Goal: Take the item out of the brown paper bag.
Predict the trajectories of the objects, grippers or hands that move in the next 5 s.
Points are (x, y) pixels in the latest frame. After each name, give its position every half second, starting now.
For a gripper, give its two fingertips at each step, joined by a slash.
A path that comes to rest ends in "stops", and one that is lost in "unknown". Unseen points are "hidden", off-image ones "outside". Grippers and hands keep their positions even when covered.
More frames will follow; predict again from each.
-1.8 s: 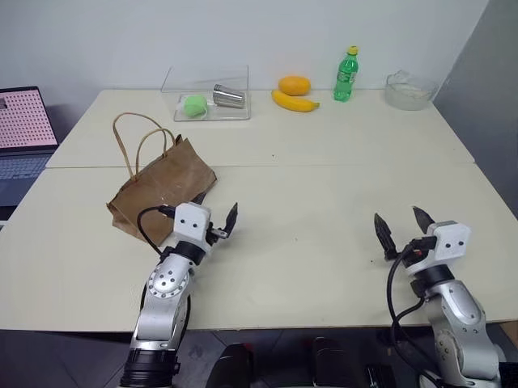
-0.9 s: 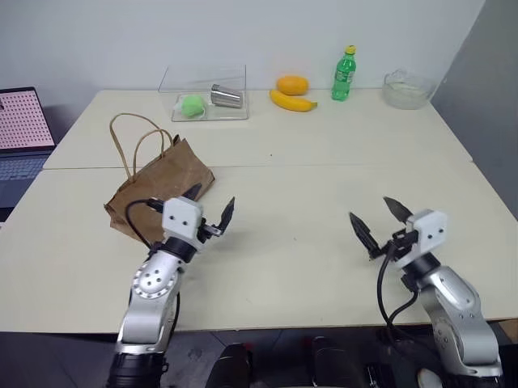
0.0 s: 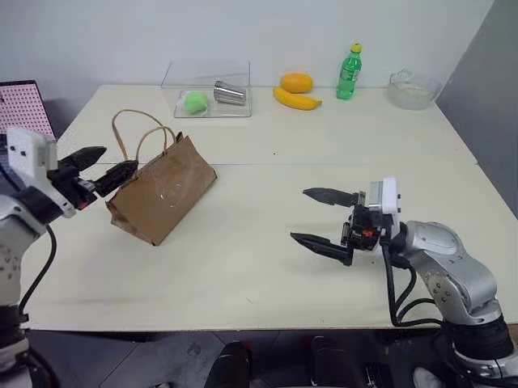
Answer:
brown paper bag: (162, 189) (159, 189) (159, 179) (159, 169) (216, 161) (261, 159) (266, 158) (263, 163) (261, 160) (258, 158) (256, 158)
left gripper: (107, 148)/(138, 162) (123, 124)/(153, 140) (148, 106)/(165, 117) (172, 88)/(177, 95) (229, 81)/(230, 86) (271, 78)/(273, 83) (286, 78)/(287, 83) (286, 87)/(287, 92) (275, 90)/(276, 95) (263, 91)/(269, 100) (243, 91)/(257, 112)
right gripper: (290, 234)/(303, 192) (292, 236)/(303, 192) (298, 231)/(313, 188) (304, 226)/(322, 184) (317, 224)/(342, 186) (327, 222)/(358, 188) (330, 221)/(363, 189) (325, 223)/(357, 190) (320, 221)/(352, 188) (316, 220)/(348, 189) (312, 222)/(342, 191)

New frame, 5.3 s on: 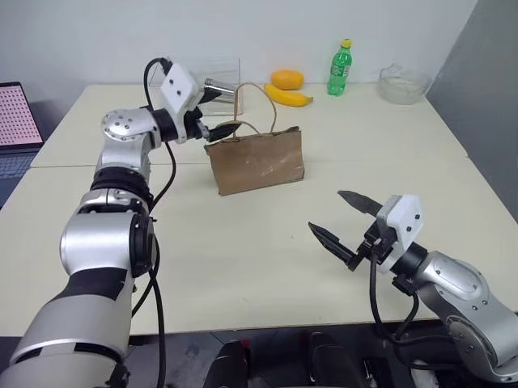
left gripper: (223, 93)/(242, 124) (216, 110)/(236, 141) (219, 108)/(240, 137) (215, 111)/(236, 141) (218, 171)/(227, 183) (226, 185)/(229, 188) (227, 171)/(229, 174) (228, 168)/(231, 171) (217, 171)/(232, 185) (205, 174)/(235, 201) (198, 191)/(227, 221)
right gripper: (308, 222)/(338, 192) (303, 215)/(330, 183) (302, 214)/(329, 183) (301, 215)/(328, 185) (294, 226)/(317, 190) (292, 232)/(313, 194) (297, 233)/(317, 193) (297, 233)/(318, 192) (302, 198)/(322, 167) (302, 132)/(305, 126) (281, 143)/(283, 137)

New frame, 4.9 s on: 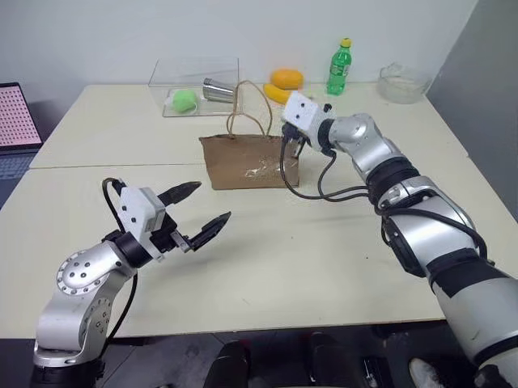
brown paper bag: (251, 158) (247, 189) (255, 196) (255, 196) (255, 196) (255, 196) (255, 190) (255, 185) (257, 182) (258, 175) (257, 175)
left gripper: (202, 183)/(231, 212) (182, 222)/(207, 255) (201, 209)/(218, 249) (255, 213)/(257, 253) (253, 226)/(252, 251) (272, 230)/(270, 244) (271, 204)/(268, 211) (272, 192)/(268, 197) (273, 154)/(270, 158) (269, 94)/(269, 99) (269, 82)/(267, 88)
right gripper: (282, 132)/(284, 126) (279, 186)/(280, 182) (281, 214)/(285, 186) (300, 278)/(308, 245) (307, 288)/(315, 255) (301, 291)/(308, 257) (266, 275)/(275, 244) (251, 261)/(256, 245) (258, 252)/(258, 248) (262, 252)/(262, 248) (263, 257)/(267, 243)

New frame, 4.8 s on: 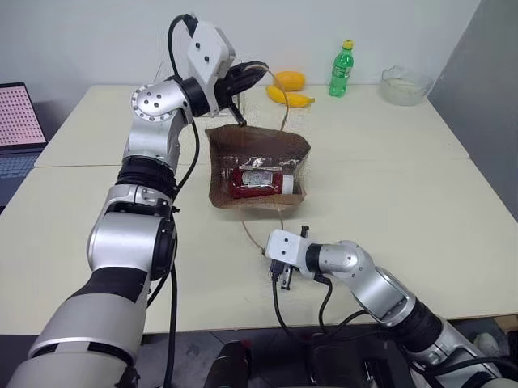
brown paper bag: (257, 169) (257, 184) (258, 185) (260, 185) (259, 185) (257, 184) (257, 183) (256, 183) (257, 182) (255, 178) (255, 175)
red ketchup bottle: (260, 183) (258, 186) (256, 188) (258, 187) (257, 187) (255, 188) (257, 190) (251, 192) (296, 111) (361, 134) (385, 195)
left gripper: (268, 65)/(267, 70) (270, 109)/(267, 115) (291, 123)/(289, 129) (288, 108)/(286, 115) (283, 109)/(281, 116) (278, 111)/(276, 118) (274, 112)/(271, 119) (269, 105)/(268, 111) (266, 105)/(265, 111) (267, 105)/(266, 111) (270, 105)/(270, 111)
right gripper: (263, 254)/(263, 249) (263, 261)/(272, 235) (259, 248)/(275, 203) (247, 205)/(261, 179) (246, 203)/(257, 180) (245, 201)/(253, 180) (247, 201)/(252, 181) (243, 205)/(244, 178) (295, 135)/(306, 106) (358, 151)/(370, 130) (378, 214)/(389, 179)

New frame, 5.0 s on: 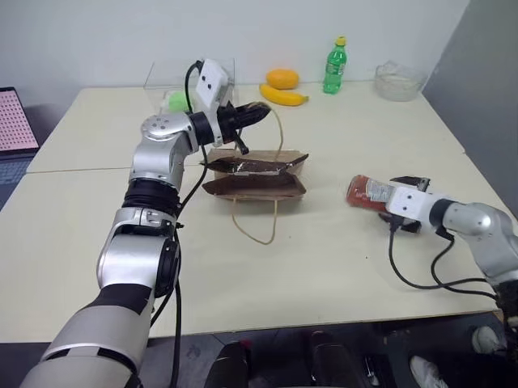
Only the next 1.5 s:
brown paper bag: (255, 175) (254, 176) (257, 165) (255, 158)
left gripper: (270, 105)/(270, 111) (256, 86)/(270, 105) (236, 76)/(259, 104) (203, 96)/(231, 118)
right gripper: (378, 214)/(389, 179) (317, 212)/(345, 185) (306, 200)/(337, 175) (308, 203)/(339, 179)

